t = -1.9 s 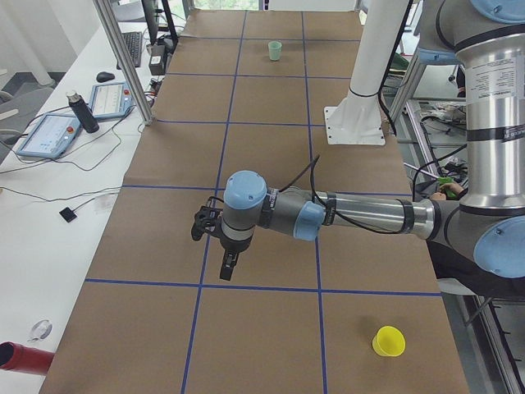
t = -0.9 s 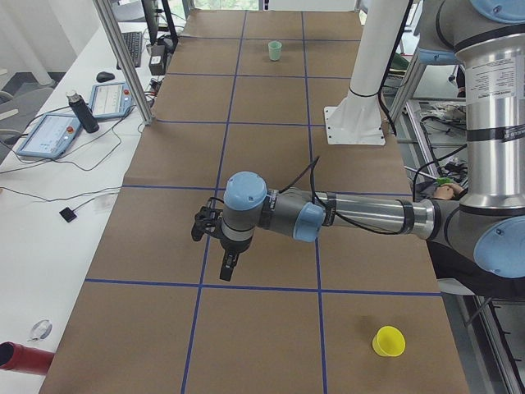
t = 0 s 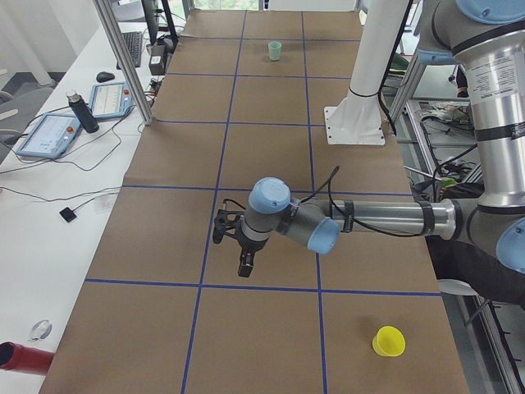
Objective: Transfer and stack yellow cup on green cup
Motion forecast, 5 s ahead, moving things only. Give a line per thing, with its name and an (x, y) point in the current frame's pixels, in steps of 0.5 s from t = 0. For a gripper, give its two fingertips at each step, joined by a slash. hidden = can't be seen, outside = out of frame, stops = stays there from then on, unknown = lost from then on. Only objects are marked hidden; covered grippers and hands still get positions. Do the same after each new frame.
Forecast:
robot's left gripper: (244, 272)/(248, 244) (278, 258)/(276, 231) (289, 242)/(282, 217) (299, 238)/(287, 216) (308, 245)/(291, 226) (314, 250)/(292, 235) (318, 243)/(295, 233) (312, 231)/(288, 223) (324, 241)/(298, 239) (341, 260)/(313, 262) (350, 283)/(321, 288)

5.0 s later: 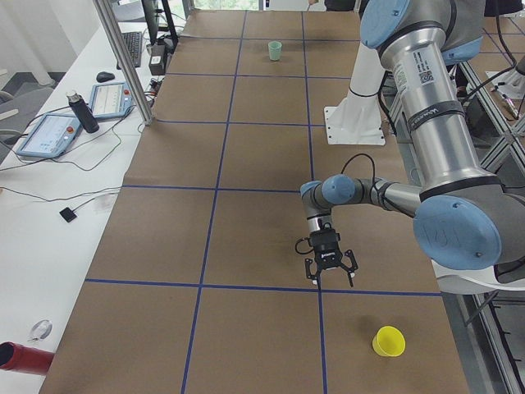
yellow cup: (389, 341) (389, 341) (389, 341) (389, 341) (389, 341) (389, 341) (391, 341) (390, 344) (388, 349) (387, 354) (392, 359)
robot's left gripper: (350, 284)/(322, 290) (356, 311)/(328, 318) (363, 315)/(335, 324) (362, 318)/(336, 328) (373, 325)/(348, 338) (385, 328)/(361, 345) (389, 324)/(367, 342) (393, 327)/(371, 346) (398, 340)/(377, 361) (400, 346)/(380, 366) (401, 351)/(385, 367)

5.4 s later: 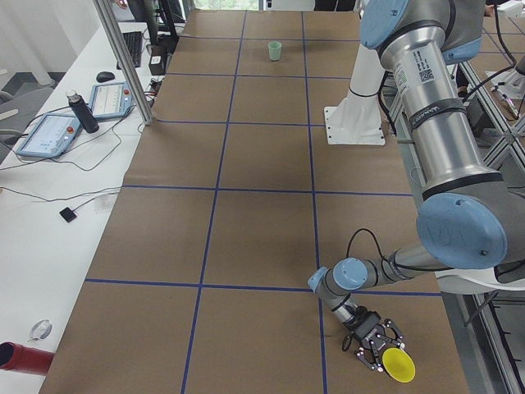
yellow cup: (398, 364) (415, 380) (357, 353) (291, 323) (226, 293) (200, 251) (177, 208) (175, 166) (194, 128) (213, 118) (217, 115)
robot's left gripper: (412, 361)/(396, 378) (433, 378)/outside (371, 370)/(347, 377) (297, 343)/(275, 343) (225, 289)/(208, 283) (182, 226)/(171, 217) (170, 192)/(166, 180) (177, 162)/(178, 149) (196, 137)/(201, 124) (212, 126)/(221, 116) (214, 123)/(224, 113)
robot's right gripper: (269, 7)/(268, 1) (271, 3)/outside (271, 2)/outside (271, 1)/outside (271, 1)/outside (269, 0)/outside outside outside (248, 16)/(244, 12) (233, 37)/(228, 33) (217, 48)/(211, 44)

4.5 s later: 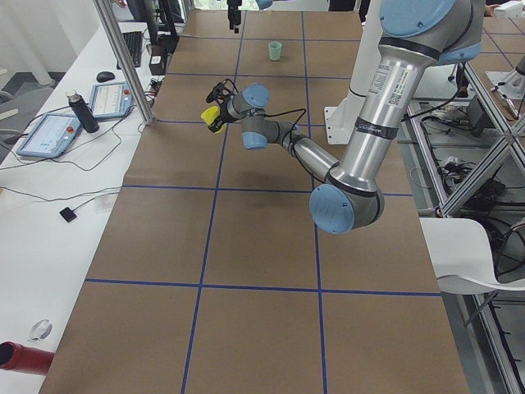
yellow cup: (213, 118) (217, 115) (224, 113) (232, 111) (242, 110) (252, 108) (263, 107) stops
robot's left gripper: (212, 127)/(221, 116) (213, 123)/(224, 113) (216, 122)/(226, 112) (227, 118)/(238, 108) (240, 118)/(251, 109) (252, 118)/(264, 110) (262, 116)/(273, 108) stops
robot's right gripper: (234, 36)/(229, 32) (218, 48)/(212, 43) (217, 64)/(214, 61) (229, 77)/(230, 77) (247, 86)/(248, 86) (251, 88)/(251, 89) (255, 93)/(254, 93) (259, 98)/(258, 97) (264, 101)/(262, 100) (267, 103)/(266, 103) (268, 104)/(267, 104)

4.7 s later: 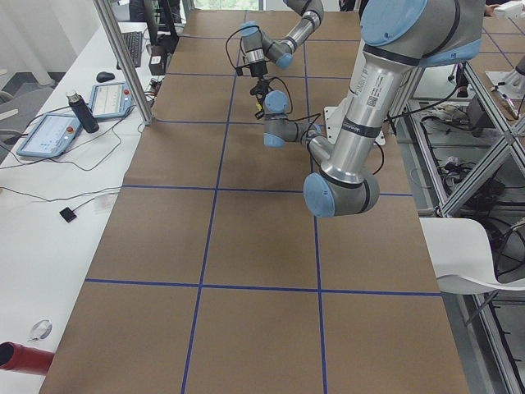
robot's left gripper: (262, 113)/(274, 105) (263, 113)/(274, 105) (263, 114)/(275, 106) (264, 112)/(276, 104) (266, 113)/(277, 105) (268, 112)/(279, 104) (268, 111)/(280, 103) (268, 111)/(280, 103) (268, 107)/(283, 96) stops

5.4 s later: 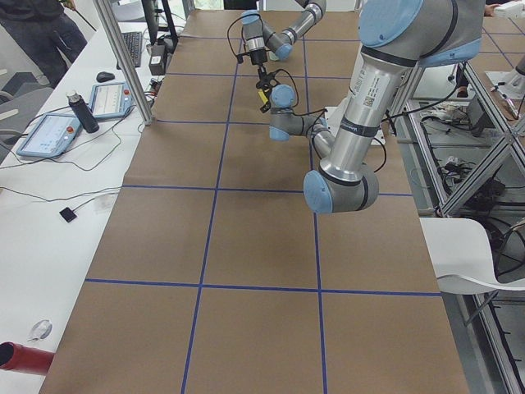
yellow cup: (267, 96) (249, 78) (231, 61) (214, 43) (222, 29) (234, 26) (249, 27) (263, 29) (268, 33) (270, 35) (271, 36)
robot's left gripper: (266, 106)/(281, 95) (267, 107)/(282, 95) (250, 111)/(265, 99) (235, 120)/(249, 107) (222, 128)/(235, 114) (214, 134)/(226, 120) (209, 142)/(220, 127) stops
robot's right gripper: (267, 93)/(267, 93) (254, 83)/(254, 83) (230, 59)/(230, 59) (214, 38)/(214, 38) (217, 23)/(217, 23) (237, 19)/(237, 18) (255, 22)/(255, 22) (262, 23)/(262, 23) (266, 28)/(266, 27) (268, 30)/(268, 30) (269, 32)/(269, 31)

